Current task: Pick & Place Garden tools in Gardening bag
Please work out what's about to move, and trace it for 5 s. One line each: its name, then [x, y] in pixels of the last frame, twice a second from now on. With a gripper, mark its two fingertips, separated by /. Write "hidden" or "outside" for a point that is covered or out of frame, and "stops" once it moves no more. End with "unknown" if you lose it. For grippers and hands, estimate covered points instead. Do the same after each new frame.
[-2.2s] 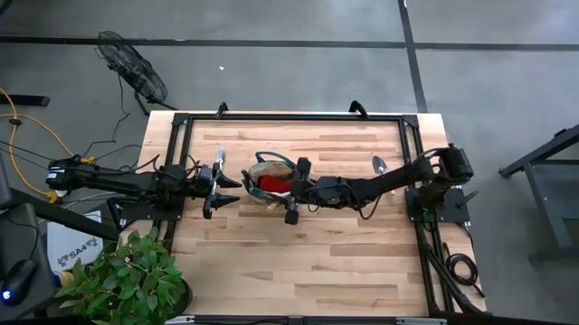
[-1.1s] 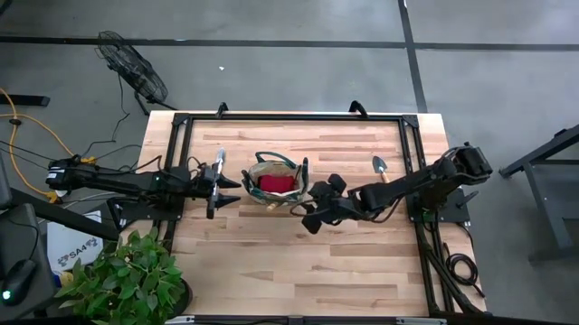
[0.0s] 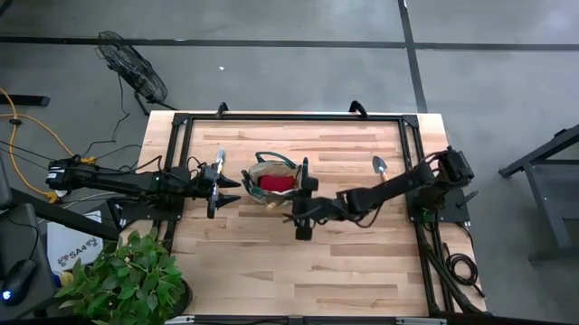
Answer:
canvas gardening bag with green trim: [275, 181] [274, 181] [274, 181] [274, 181] [281, 184] [297, 192] [308, 197] stops
robot's right gripper: [283, 213]/[284, 201] [282, 201]/[283, 189] [284, 195]/[285, 182] [288, 194]/[288, 186] [295, 193]/[295, 193] [316, 205]/[316, 205] [329, 205]/[329, 205] [329, 206]/[329, 206] [329, 210]/[328, 204] [328, 219]/[327, 207] [327, 210]/[326, 197]

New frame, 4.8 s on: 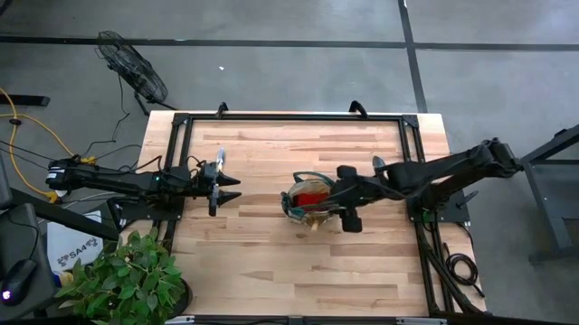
canvas gardening bag with green trim: [310, 199] [310, 199] [310, 199] [310, 199] [311, 199] [311, 199] [311, 198] [311, 196] [310, 190] [308, 184] [308, 182]
robot's right gripper: [328, 212]/[327, 199] [324, 213]/[323, 200] [315, 208]/[316, 195] [317, 208]/[317, 196] [321, 209]/[321, 197] [320, 198]/[320, 186] [321, 187]/[323, 176] [322, 176]/[325, 166] [316, 163]/[319, 152] [309, 157]/[311, 147] [303, 163]/[304, 152]

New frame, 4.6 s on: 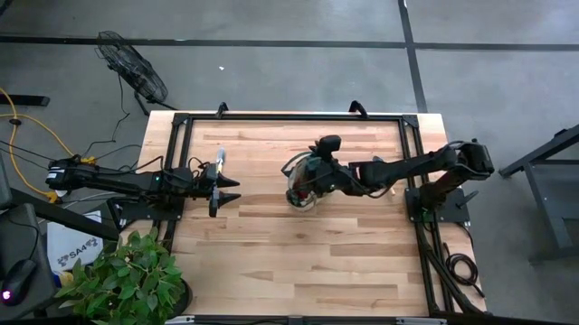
canvas gardening bag with green trim: [308, 182] [308, 182] [308, 182] [307, 181] [302, 178] [301, 178] [289, 189] [297, 206] [308, 218] [310, 222] [306, 220]
robot's right gripper: [308, 158]/[310, 147] [303, 163]/[304, 152] [299, 159]/[300, 147] [298, 155]/[299, 145] [298, 151]/[298, 148] [298, 151]/[298, 151] [290, 165]/[290, 164] [293, 186]/[293, 186] [302, 204]/[302, 204] [299, 208]/[299, 208] [296, 205]/[294, 203]

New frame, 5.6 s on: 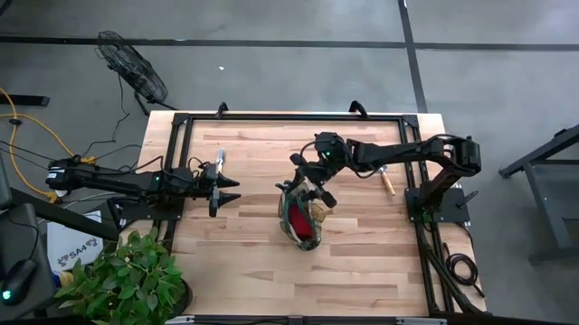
robot's left gripper: [239, 184]/[240, 195] [239, 184]/[240, 195] [240, 185]/[241, 196] [244, 180]/[244, 192] [263, 193]/[260, 207] [279, 198]/[274, 212] [278, 185]/[275, 199] [272, 176]/[270, 189] [278, 187]/[274, 201] [285, 190]/[281, 203] [289, 195]/[284, 207]
robot's right gripper: [294, 203]/[287, 193] [304, 199]/[298, 187] [313, 195]/[308, 182] [324, 191]/[322, 179] [332, 201]/[334, 189] [333, 210]/[335, 197] stops

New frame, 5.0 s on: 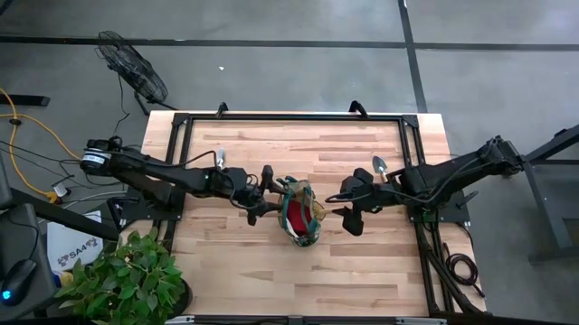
robot's left gripper: [289, 195]/[284, 207] [293, 195]/[289, 207] [293, 192]/[289, 205] [293, 196]/[289, 208] [291, 201]/[290, 204] [291, 197]/[291, 197] [291, 182]/[291, 183] [291, 183]/[291, 184] [291, 184]/[291, 184] [291, 184]/[291, 184] [290, 188]/[290, 188]
robot's right gripper: [333, 211]/[336, 199] [333, 211]/[336, 199] [333, 211]/[336, 199] [333, 211]/[336, 199] [333, 211]/[336, 199] [333, 211]/[336, 199] [332, 209]/[336, 198] [328, 231]/[332, 219] [316, 258]/[320, 245] [292, 262]/[294, 249] [295, 255]/[298, 242]

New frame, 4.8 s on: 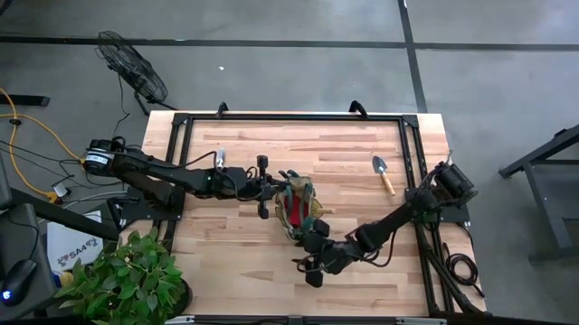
canvas gardening bag with green trim: [298, 207] [298, 204] [298, 199] [294, 191] [289, 185] [287, 181] stops
robot's left gripper: [290, 184]/[290, 184] [288, 195]/[288, 195] [288, 199]/[288, 199] [293, 199]/[293, 199] [293, 188]/[293, 188] [289, 176]/[289, 177] [288, 173]/[289, 176] [279, 156]/[285, 170] [282, 162]/[287, 178] [284, 173]/[286, 192] [269, 166]/[273, 185]
robot's right gripper: [292, 259]/[294, 246] [296, 251]/[300, 239] [303, 241]/[309, 229] [306, 220]/[314, 210] [309, 200]/[318, 191] [310, 191]/[318, 182] [310, 196]/[318, 187] [311, 199]/[319, 190] [316, 205]/[325, 196] [318, 207]/[326, 199] [345, 199]/[356, 193]

